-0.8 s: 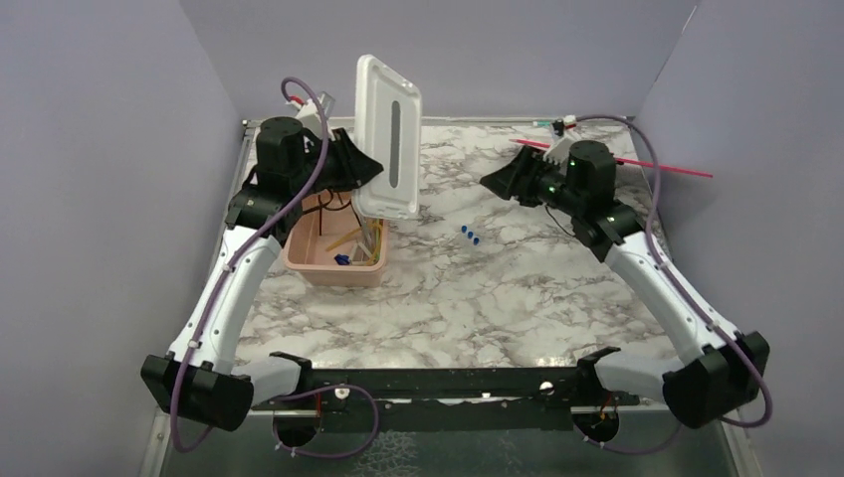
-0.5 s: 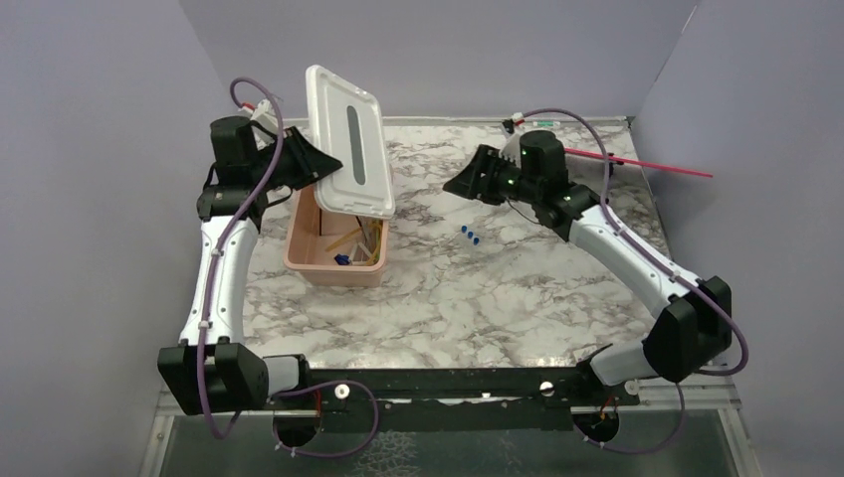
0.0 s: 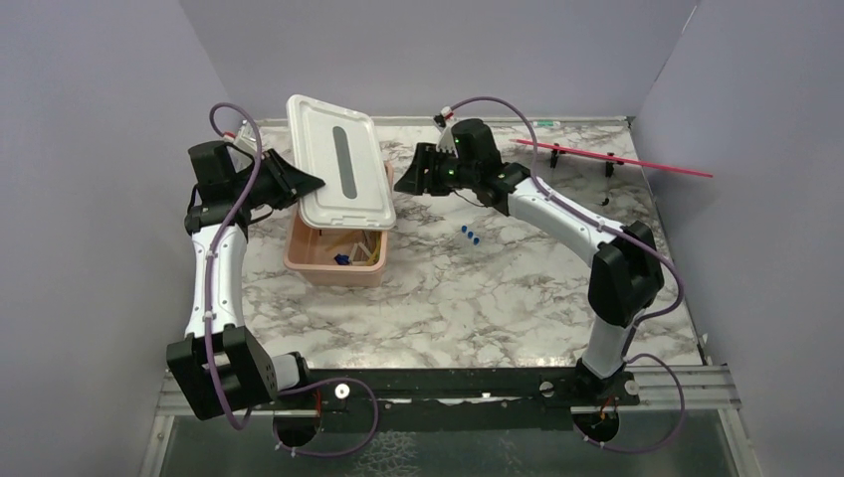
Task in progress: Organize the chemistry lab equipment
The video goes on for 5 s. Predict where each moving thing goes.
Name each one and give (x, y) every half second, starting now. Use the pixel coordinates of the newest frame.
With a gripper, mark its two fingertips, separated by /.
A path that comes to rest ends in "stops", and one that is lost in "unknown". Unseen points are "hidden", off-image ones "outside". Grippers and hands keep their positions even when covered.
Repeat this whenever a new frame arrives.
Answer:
white plastic lid: (342, 162) (346, 173) (350, 190) (350, 203) (343, 214) (341, 215) stops
robot's left gripper: (318, 183)/(321, 180) (318, 193)/(324, 188) (290, 203)/(306, 192) (285, 206)/(297, 199) (283, 209)/(295, 202) (273, 208)/(286, 200) (277, 212)/(296, 200) (290, 216)/(301, 207) (291, 212)/(303, 204) (266, 196)/(292, 180) (266, 188)/(306, 177)
robot's right gripper: (395, 189)/(410, 189) (390, 206)/(402, 204) (391, 212)/(401, 211) (393, 225)/(401, 225) (379, 246)/(388, 247) (379, 238)/(389, 238) (374, 232)/(384, 231) (377, 226)/(387, 225) (382, 219)/(389, 218) (383, 216)/(402, 214) (452, 220)/(477, 216)

